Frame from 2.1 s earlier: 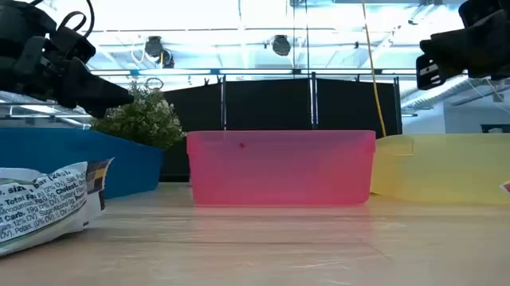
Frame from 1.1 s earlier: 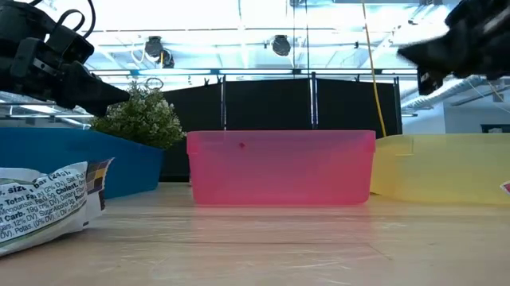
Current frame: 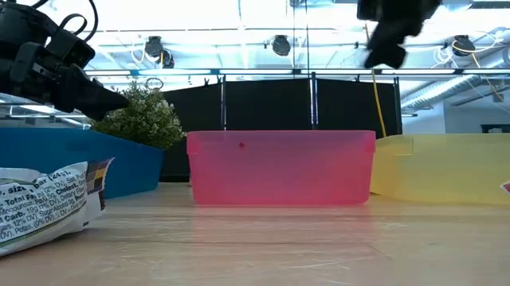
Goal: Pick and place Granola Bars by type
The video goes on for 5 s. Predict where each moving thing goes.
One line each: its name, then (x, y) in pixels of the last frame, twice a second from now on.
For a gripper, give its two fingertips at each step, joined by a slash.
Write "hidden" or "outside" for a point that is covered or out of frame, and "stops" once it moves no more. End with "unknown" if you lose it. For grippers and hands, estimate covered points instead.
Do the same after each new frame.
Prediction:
blue Chewy granola bar: (508, 188) (508, 188) (508, 189) (505, 192) hidden hidden hidden (409, 108) hidden hidden hidden
robot's right gripper: (369, 47)/(367, 63) outside outside outside outside outside (448, 60)/(448, 60) (436, 129)/(436, 129) (420, 122)/(420, 129) outside outside

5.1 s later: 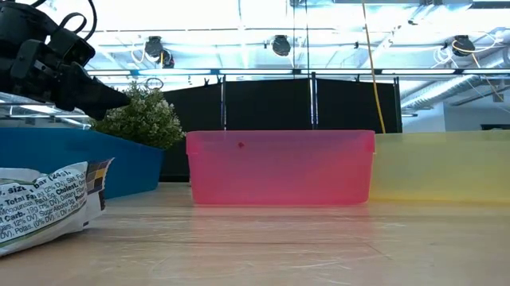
white and green granola bar: hidden hidden hidden hidden (449, 88) (438, 131) hidden hidden hidden hidden hidden
robot's right gripper: outside outside outside outside (454, 112)/(454, 112) (451, 138)/(449, 140) (464, 35)/(442, 71) outside outside outside outside

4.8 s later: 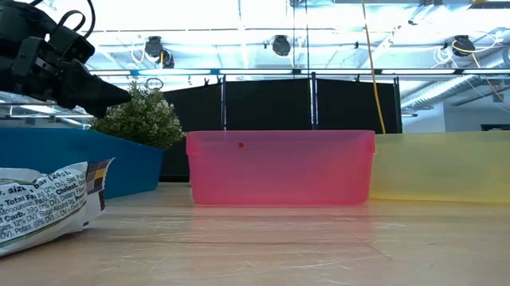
robot's right gripper: outside outside outside outside outside outside outside outside outside outside outside/(491, 169)

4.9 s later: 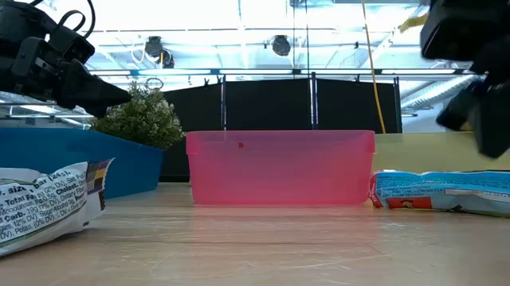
blue Chewy granola bar: hidden (431, 140) (440, 158) (452, 183) (454, 188) stops
blue Chewy granola bar: (448, 191) (458, 189) (467, 188) (460, 132) (450, 65) hidden hidden hidden hidden hidden hidden
yellow plastic bin: (441, 167) (442, 151) (447, 150) (447, 165) stops
robot's left gripper: (131, 96)/(127, 93) (131, 96)/(127, 93) (131, 96)/(127, 93) (131, 96)/(127, 93) (131, 96)/(127, 93) (131, 96)/(127, 93) (131, 96)/(127, 93) (134, 98)/(131, 96) (136, 98)/(133, 95) (159, 85)/(159, 82) (218, 74)/(220, 71)
robot's right gripper: outside/(494, 154) outside outside outside (479, 68)/(479, 68) (489, 136)/(486, 138) (454, 160)/(454, 161) (351, 64)/(350, 69) (377, 52)/(375, 56) (384, 85)/(382, 88) (385, 86)/(382, 89)

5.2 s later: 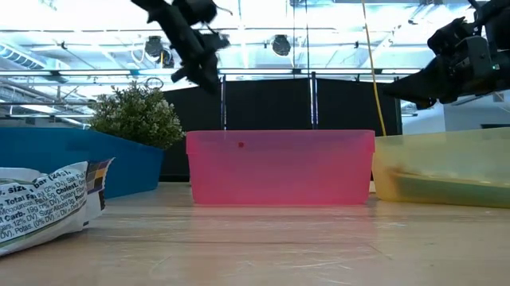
white and purple granola bar: hidden hidden hidden hidden hidden hidden (228, 129) (238, 97) (253, 111) (267, 176) (267, 180)
robot's left gripper: (220, 95)/(223, 93) (220, 148)/(224, 146) (226, 164)/(230, 163) (219, 171)/(231, 169) (211, 174)/(226, 172) (206, 185)/(218, 183) (227, 168)/(228, 167) (250, 77)/(251, 75) (272, 130)/(273, 129) (265, 147)/(274, 137) (195, 130)/(198, 133)
robot's right gripper: (385, 88)/(383, 90) (386, 93)/(384, 96) (387, 96)/(384, 98) (387, 96)/(384, 98) (387, 97)/(384, 99) stops

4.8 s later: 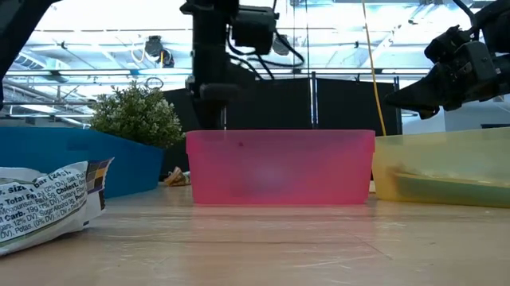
orange and white granola bar: (186, 178) (186, 178) (186, 178) (194, 178) (199, 178) (203, 179) (206, 179) (206, 179) (206, 179) (196, 168) (232, 95)
small flowering plant: (138, 123) (138, 123) (130, 122) (135, 125) (128, 125) (120, 125) (114, 125) (117, 124) stops
robot's left gripper: (206, 133)/(210, 138) (177, 154)/(177, 154) (174, 175)/(174, 175) (189, 185)/(189, 185) (198, 182)/(198, 182) (198, 174)/(198, 174) (218, 137)/(220, 136) (216, 149)/(229, 145) (205, 184)/(219, 183) (214, 173)/(216, 173) (250, 95)/(251, 94)

